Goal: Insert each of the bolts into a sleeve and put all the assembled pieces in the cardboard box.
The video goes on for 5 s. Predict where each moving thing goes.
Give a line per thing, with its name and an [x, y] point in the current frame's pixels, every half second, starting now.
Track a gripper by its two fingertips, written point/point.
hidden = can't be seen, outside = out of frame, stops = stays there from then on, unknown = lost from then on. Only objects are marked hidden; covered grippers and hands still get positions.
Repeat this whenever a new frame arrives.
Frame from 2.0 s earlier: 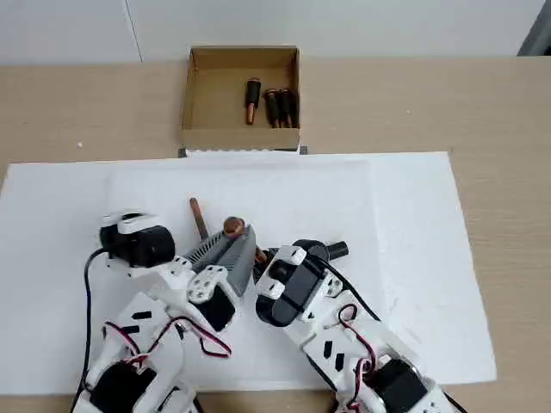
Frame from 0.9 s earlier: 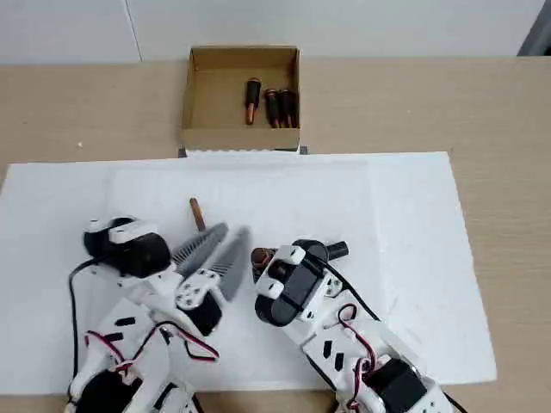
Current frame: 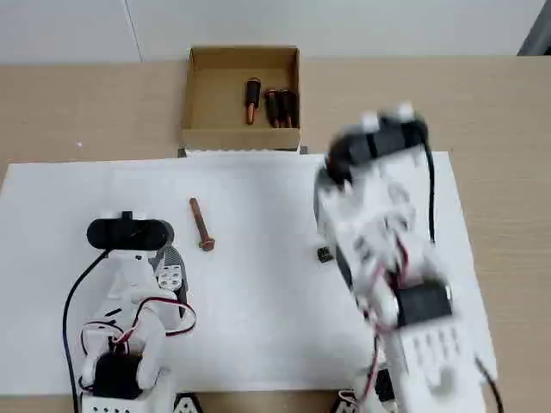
assembled bolt and sleeve: [252, 100] hidden hidden hidden hidden hidden [273, 108] stops
right gripper: [322, 176]/[339, 169] [285, 137]/[302, 129] [249, 98]/[264, 89] [250, 99]/[268, 89] [250, 100]/[271, 89] [257, 101]/[278, 89] [277, 118]/[298, 106] [309, 181]/[330, 166] [324, 225]/[342, 208] [325, 239]/[338, 222] [327, 253]/[335, 237]

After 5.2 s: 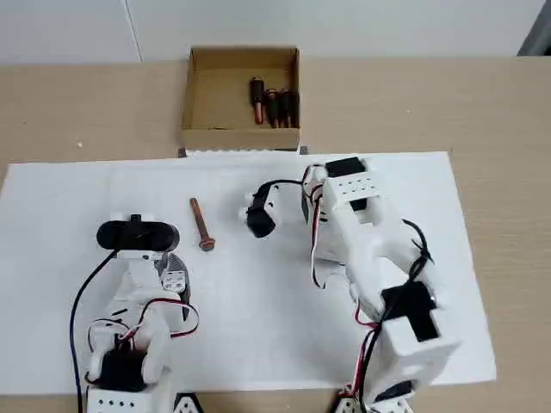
copper bolt: [201, 225] [201, 225] [201, 225] [201, 225] [201, 225] [201, 225] [201, 225] [201, 225] [198, 224] [196, 207] [183, 200]
left gripper: [165, 238]/[173, 242] [165, 238]/[172, 241] [164, 237]/[172, 241] [161, 233]/[169, 236] [147, 220]/[159, 222] [143, 230]/[169, 229] [171, 224]/[198, 222] [186, 230]/[214, 228] [189, 234]/[209, 233] [194, 219]/[205, 213] [186, 208]/[190, 196]
right gripper: [327, 259]/[334, 243] [331, 241]/[341, 225] [336, 222]/[348, 208] [350, 217]/[364, 206] [397, 261]/[414, 255] [417, 275]/[435, 272] stops

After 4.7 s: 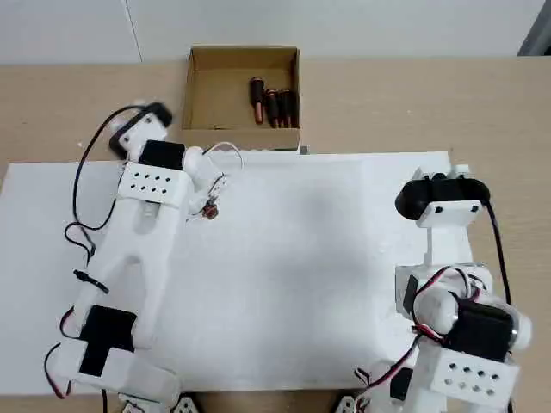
copper bolt: [197, 197] [169, 201] [160, 209] [164, 213] [164, 213] [164, 212] [164, 211] [168, 209] [189, 203] [206, 189] [208, 191]
white paper sheet: [234, 272] [234, 272] [234, 272] [234, 272] [234, 272] [234, 270] [233, 267] [233, 264] stops
left gripper: [196, 209]/[207, 200] [173, 209]/[175, 196] [159, 214]/[164, 194] [151, 215]/[172, 200] [140, 211]/[182, 212] [146, 208]/[181, 216] [156, 206]/[176, 218] [168, 203]/[176, 218] [187, 199]/[195, 213] [202, 181]/[213, 191] [199, 178]/[213, 183]
right gripper: [414, 276]/[432, 273] [414, 276]/[432, 273] [414, 276]/[432, 273] [414, 276]/[432, 273] [414, 276]/[432, 273] [414, 276]/[432, 273] [414, 276]/[432, 273] [414, 276]/[433, 272] [416, 272]/[434, 269] [418, 271]/[438, 269] [382, 264]/[401, 260]

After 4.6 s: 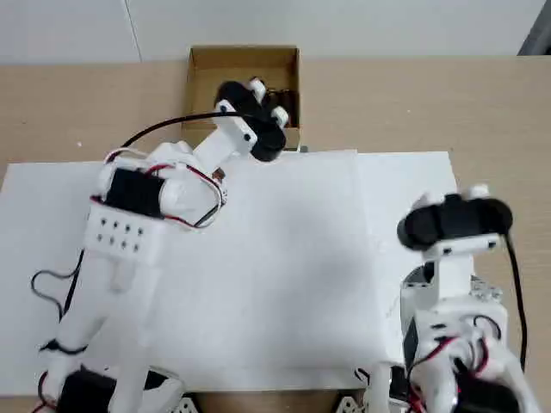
copper bolt: [209, 186] [208, 192] [206, 198] [218, 207] [240, 220] [252, 234] [261, 248] [273, 257] [281, 260] [281, 261] [322, 238]
black sleeve: [429, 273] hidden hidden hidden [272, 255] hidden hidden hidden hidden hidden [329, 229]
left gripper: [205, 176]/[217, 186] [198, 178]/[212, 182] [191, 179]/[206, 178] [200, 190]/[217, 186] [222, 204]/[241, 200] [235, 217]/[254, 215] [245, 234]/[264, 232] [242, 234]/[269, 236] [233, 229]/[268, 235] [194, 215]/[206, 217] [173, 221]/[180, 224]
right gripper: [418, 271]/[438, 269] [373, 262]/[392, 257] [327, 252]/[346, 245] [281, 255]/[298, 244] [262, 260]/[279, 245] [260, 260]/[277, 245] [260, 261]/[277, 245] [261, 260]/[278, 245] [262, 260]/[279, 244] [264, 260]/[281, 245] [306, 234]/[325, 225]

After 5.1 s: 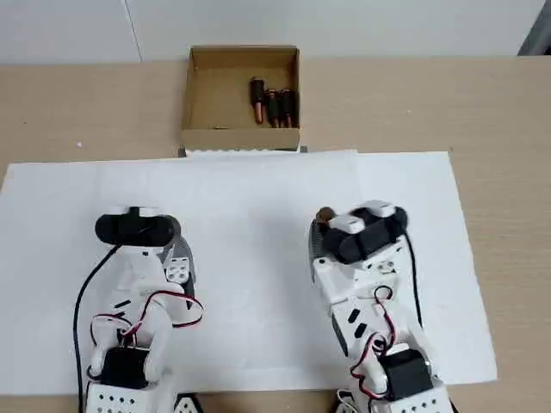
copper bolt: [332, 232] hidden hidden hidden [246, 102] stops
black sleeve: [329, 229] hidden hidden hidden hidden [246, 102] stops
right gripper: [316, 227]/[336, 220] [289, 152]/[307, 144] [264, 106]/[281, 97] [243, 103]/[260, 94] [235, 102]/[255, 91] [247, 97]/[270, 84] [304, 107]/[328, 97] [374, 132]/[397, 127] [396, 168]/[416, 166] [391, 204]/[407, 203] [376, 241]/[387, 240]

